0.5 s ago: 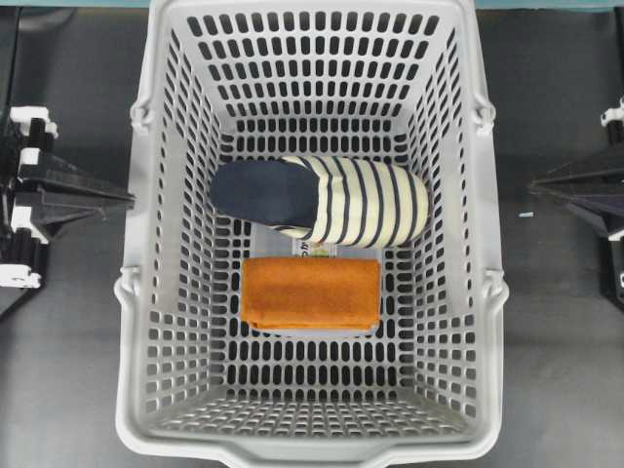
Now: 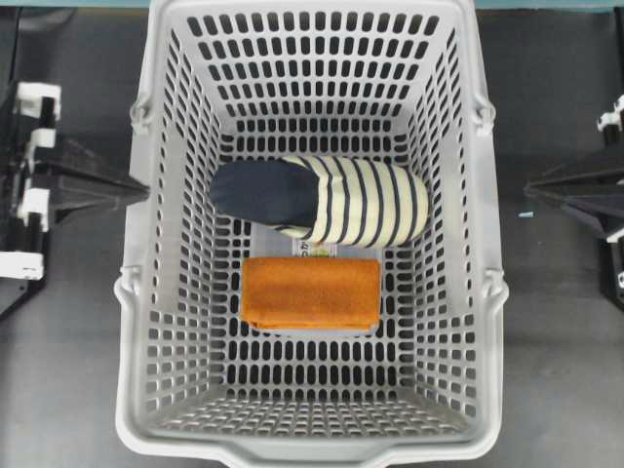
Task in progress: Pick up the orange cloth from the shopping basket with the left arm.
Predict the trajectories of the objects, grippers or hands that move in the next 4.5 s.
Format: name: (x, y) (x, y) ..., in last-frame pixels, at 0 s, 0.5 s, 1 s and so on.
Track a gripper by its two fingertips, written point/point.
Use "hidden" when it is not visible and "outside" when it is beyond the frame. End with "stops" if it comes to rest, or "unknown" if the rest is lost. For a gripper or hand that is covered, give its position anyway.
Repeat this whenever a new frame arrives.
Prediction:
orange cloth: (310, 293) (310, 293) (310, 293) (310, 291) (311, 284) (312, 278) (311, 269) (309, 256) (307, 243) (306, 235)
left gripper: (149, 188)/(149, 195) (206, 209)/(207, 242) (262, 231)/(264, 288) (299, 245)/(300, 311) (301, 248)/(303, 297) (304, 252)/(306, 282) (305, 248)/(306, 267) (303, 235)/(304, 253) (301, 222)/(302, 239) (299, 214)/(300, 231)
right gripper: (525, 185)/(525, 191) (530, 169)/(532, 197) (535, 152)/(539, 202) (541, 141)/(546, 205) (548, 138)/(553, 204) (555, 135)/(559, 203) (560, 134)/(563, 202) (561, 134)/(565, 202) stops

